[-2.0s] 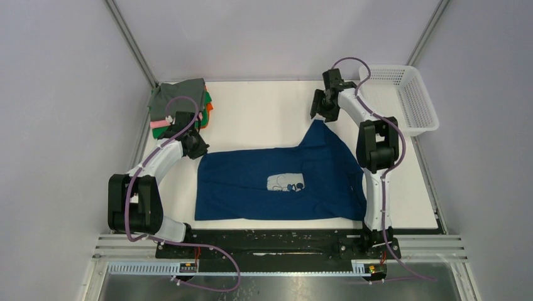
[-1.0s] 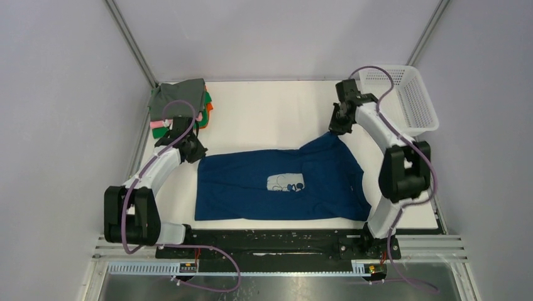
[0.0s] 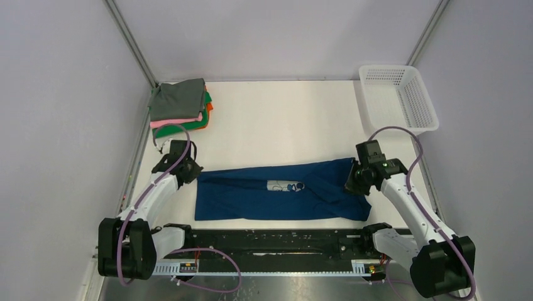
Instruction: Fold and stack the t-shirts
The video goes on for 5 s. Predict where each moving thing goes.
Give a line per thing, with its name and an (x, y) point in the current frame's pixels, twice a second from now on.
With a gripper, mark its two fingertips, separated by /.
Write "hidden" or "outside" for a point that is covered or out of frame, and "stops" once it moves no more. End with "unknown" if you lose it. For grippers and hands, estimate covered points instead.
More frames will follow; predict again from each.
navy blue t-shirt: (286, 192) (286, 192) (284, 189) (282, 179) (286, 163) (281, 161) (281, 161) (281, 161) (281, 161) (282, 160) (282, 152)
robot's left gripper: (197, 173)/(197, 173) (180, 182)/(196, 163) (216, 183)/(234, 170) (227, 186)/(245, 174) (259, 207)/(277, 196) (270, 207)/(290, 198) (246, 197)/(268, 193) (239, 223)/(255, 222) (250, 224)/(255, 223) (252, 225)/(252, 225) (256, 190)/(256, 190)
robot's right gripper: (344, 191)/(346, 192) (335, 192)/(356, 203) (315, 186)/(333, 197) (309, 157)/(327, 168) (292, 111)/(308, 121) (274, 99)/(289, 110) (298, 108)/(317, 114) (299, 220)/(316, 223) (292, 224)/(303, 227) (298, 225)/(299, 226) (297, 199)/(298, 200)

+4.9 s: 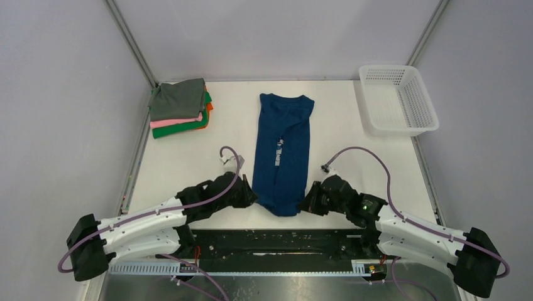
navy blue t-shirt: (282, 153) (282, 141) (283, 138) (283, 138) (283, 138) (283, 141) (281, 163) (278, 166) (279, 159) (279, 151) (280, 148)
robot's left gripper: (256, 196)/(257, 196) (259, 155)/(259, 155) (265, 137)/(266, 136) (248, 138)/(268, 133) (248, 173)/(259, 170) (260, 174)/(260, 174) (255, 188)/(255, 188) (251, 164)/(252, 164) (252, 136)/(253, 136) (249, 127)/(264, 121) (247, 137)/(265, 131)
robot's right gripper: (297, 206)/(298, 207) (297, 161)/(297, 161) (302, 142)/(304, 144) (303, 140)/(314, 148) (300, 179)/(309, 184) (301, 180)/(301, 180) (307, 204)/(307, 204) (307, 181)/(307, 181) (308, 145)/(308, 145) (302, 127)/(308, 131) (306, 134)/(322, 143)

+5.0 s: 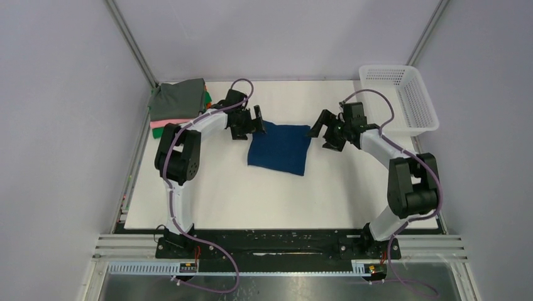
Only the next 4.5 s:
navy blue t-shirt: (280, 148) (283, 149) (254, 134) (219, 112) (202, 92) (190, 90) (186, 97) (182, 99) stops
robot's left gripper: (248, 138)/(266, 132) (269, 143)/(270, 143) (236, 122)/(237, 123) (206, 94)/(208, 95) (192, 75)/(194, 75) (171, 75)/(172, 76) (158, 82)/(165, 82) (150, 83)/(173, 79) (197, 120)/(218, 112) (202, 163)/(223, 156)
robot's right gripper: (307, 135)/(323, 145) (316, 141)/(334, 149) (326, 142)/(345, 149) (328, 144)/(348, 151) (328, 146)/(348, 153) (327, 148)/(347, 155) (327, 148)/(347, 156) (330, 146)/(351, 155) (344, 160)/(364, 170) (354, 168)/(373, 180)

